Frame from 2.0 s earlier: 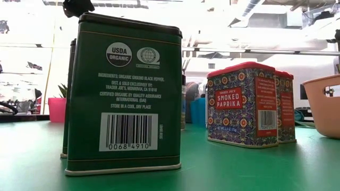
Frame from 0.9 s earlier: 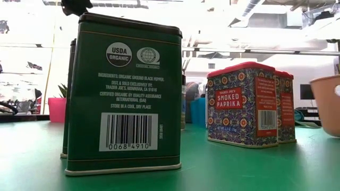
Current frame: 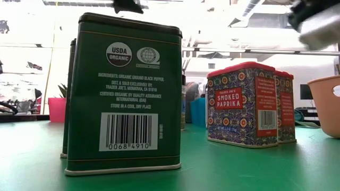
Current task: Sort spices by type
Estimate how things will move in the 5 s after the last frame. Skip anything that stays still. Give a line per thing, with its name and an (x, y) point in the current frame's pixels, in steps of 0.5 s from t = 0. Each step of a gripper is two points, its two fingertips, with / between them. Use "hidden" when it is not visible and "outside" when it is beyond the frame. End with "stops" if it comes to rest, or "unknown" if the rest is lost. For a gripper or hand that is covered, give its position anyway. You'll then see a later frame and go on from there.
white-labelled spice bottle: (322, 30) (256, 5) (233, 5) (221, 3) (220, 2) (219, 3) (217, 4) (215, 6) (206, 12) (198, 19) (194, 25)
robot's left gripper: (146, 6)/outside (199, 2)/outside outside outside outside outside outside outside (201, 16)/(203, 9) (193, 23)/(193, 7) (190, 28)/(191, 12)
robot's right gripper: outside outside outside outside outside outside outside outside outside outside/(232, 22) (218, 1)/(214, 25)

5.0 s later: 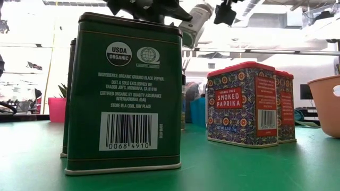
white-labelled spice bottle: (194, 25) (199, 18) (199, 17) (201, 21) (229, 20) (272, 15) (307, 4) hidden hidden hidden hidden
robot's left gripper: (190, 28)/(191, 12) (194, 21)/(195, 6) (194, 21)/(195, 6) (194, 25)/(197, 7) (180, 19)/(184, 2) (157, 4)/outside outside outside outside outside outside
robot's right gripper: (218, 1)/(214, 25) outside/(200, 17) outside/(196, 18) (202, 2)/(199, 19) (223, 6)/(219, 21) outside/(261, 12) outside outside outside outside (279, 45)/(290, 59)

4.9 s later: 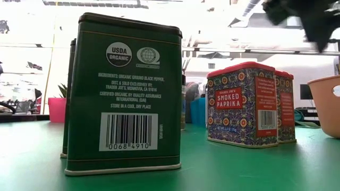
white-labelled spice bottle: (215, 103) (215, 103) (215, 103) (215, 103) hidden hidden hidden (259, 62) (307, 56) hidden hidden
robot's left gripper: outside (127, 2)/outside (123, 6)/outside (123, 6)/outside (123, 6)/outside (121, 9)/outside (121, 9)/outside (122, 7)/outside (123, 7)/outside (127, 1)/outside outside
robot's right gripper: (308, 43)/(321, 54) (222, 62)/(227, 72) (216, 72)/(217, 80) (219, 71)/(216, 79) (216, 78)/(210, 85) (221, 95)/(216, 97) (228, 85)/(223, 88) (251, 50)/(251, 57) (308, 44)/(310, 51) outside outside

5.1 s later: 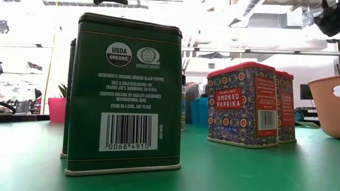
robot's left gripper: outside outside outside outside (132, 17)/outside (142, 45)/(150, 27) (148, 63)/(161, 44) (152, 76)/(165, 62) (150, 87)/(158, 77) (149, 86)/(153, 79) (130, 68)/(134, 65)
robot's right gripper: outside outside outside (324, 46)/(336, 52) (255, 47)/(265, 57) (250, 48)/(256, 57) (242, 42)/(243, 50) (236, 41)/(237, 48) (234, 40)/(235, 48) (231, 38)/(234, 47) (229, 38)/(234, 46)

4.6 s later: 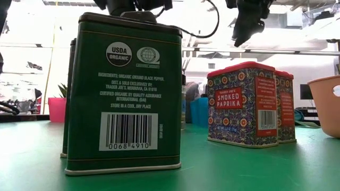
robot's left gripper: (144, 86)/(147, 79) (125, 64)/(130, 61) (97, 67)/(103, 65) (97, 87)/(103, 86) (96, 92)/(103, 92) (106, 76)/(114, 75) (127, 50)/(128, 40) (166, 37)/(171, 20) (176, 67)/(185, 53) (177, 82)/(184, 74) (174, 89)/(177, 86)
robot's right gripper: (231, 38)/(235, 47) (228, 37)/(234, 45) (225, 36)/(231, 44) (221, 37)/(228, 45) (221, 36)/(229, 45) (221, 37)/(229, 46) (222, 37)/(229, 47) (230, 42)/(235, 51) (246, 31)/(250, 41) (251, 27)/(255, 37) (248, 28)/(253, 37)

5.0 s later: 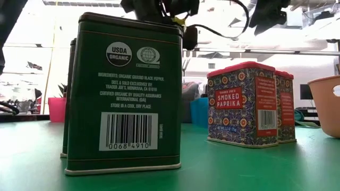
robot's left gripper: (174, 89)/(177, 86) (148, 65)/(152, 63) (106, 60)/(112, 57) (106, 75)/(111, 73) (105, 91)/(109, 90) (106, 82)/(112, 81) (118, 41)/(115, 28) (97, 28)/outside (112, 44)/(106, 4) (111, 44)/(105, 6) (117, 26)/outside
robot's right gripper: (248, 28)/(253, 37) (245, 27)/(250, 37) (236, 32)/(243, 41) (220, 39)/(229, 48) (220, 33)/(229, 44) (223, 31)/(228, 44) (225, 43)/(232, 53) (217, 47)/(228, 56) (242, 18)/(249, 36) (271, 8)/(275, 27) outside/(275, 19)

